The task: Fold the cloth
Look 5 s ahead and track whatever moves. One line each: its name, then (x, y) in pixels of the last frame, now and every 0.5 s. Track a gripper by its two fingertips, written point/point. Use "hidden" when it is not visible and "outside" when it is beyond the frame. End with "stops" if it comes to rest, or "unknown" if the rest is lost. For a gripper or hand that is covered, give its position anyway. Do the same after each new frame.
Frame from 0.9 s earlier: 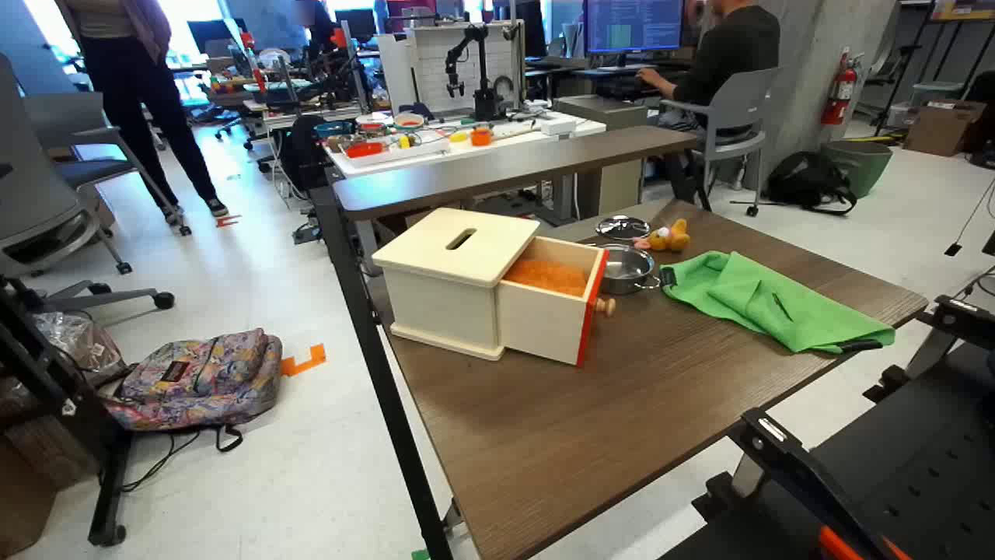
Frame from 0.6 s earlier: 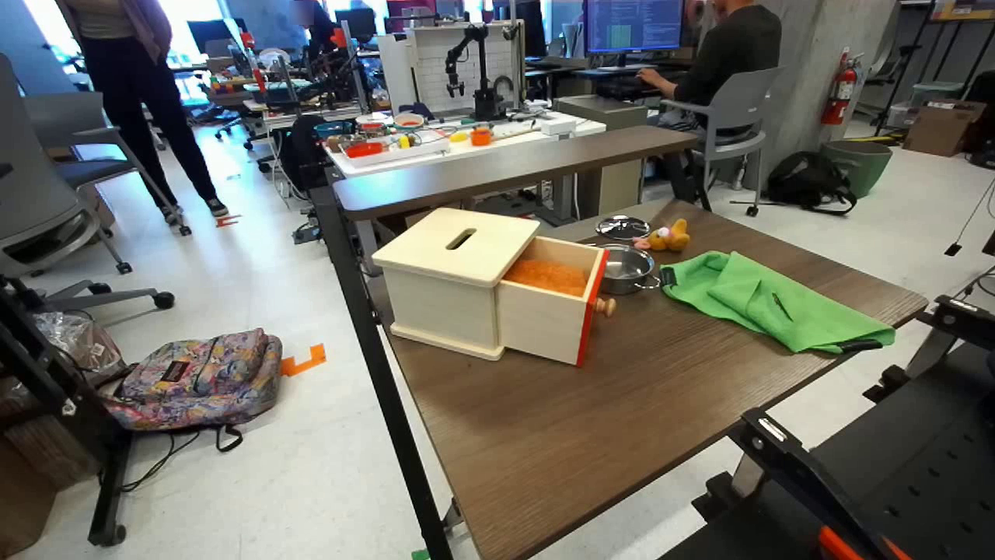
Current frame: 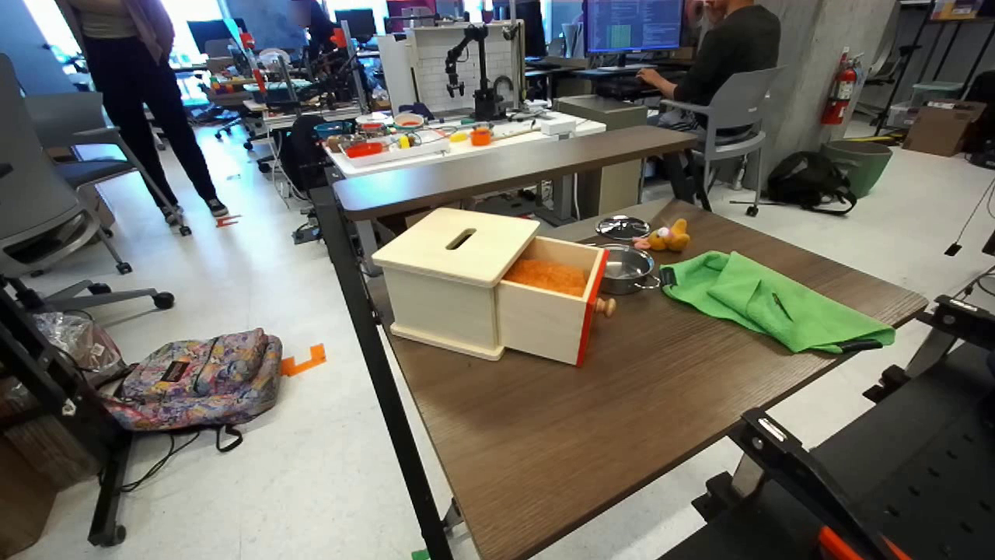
green cloth: (771, 302) (771, 302) (771, 302) (771, 302) (771, 301) (769, 299) (768, 297) (766, 295) (762, 292) (725, 269) (700, 261)
gripper: outside (991, 133)/(921, 144) (943, 214)/(883, 235) (910, 257)/(857, 281) (900, 294)/(860, 317) (872, 311)/(859, 319) (852, 311)/(849, 313) (854, 309)/(852, 311) (837, 267)/(834, 268) (766, 220)/(762, 220) (717, 202)/(713, 202)

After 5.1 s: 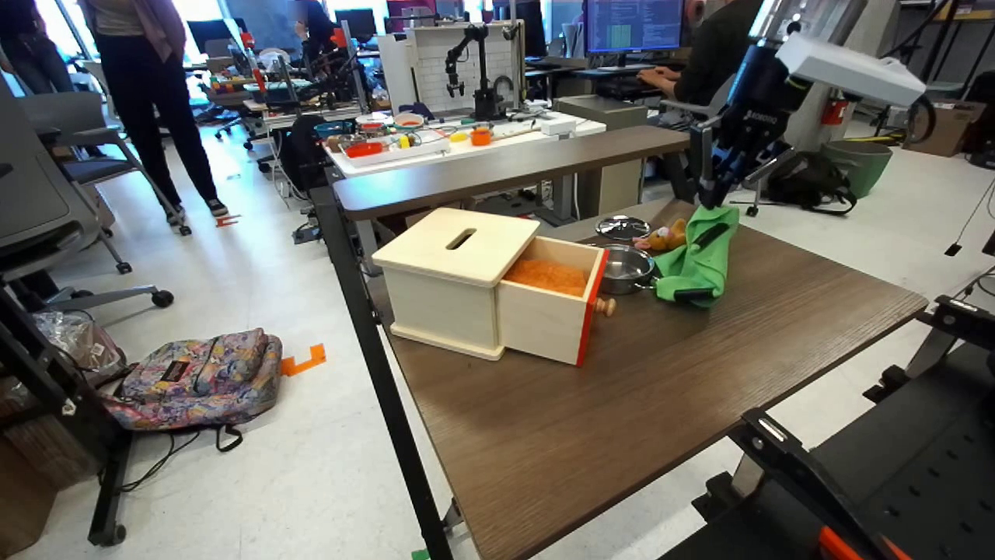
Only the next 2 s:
green cloth: (695, 260) (700, 271) (702, 270) (709, 267) (720, 266)
gripper: (710, 209)/(707, 209) (710, 258)/(706, 258) (715, 264)/(704, 263) (730, 263)/(688, 260) (759, 217)/(701, 212)

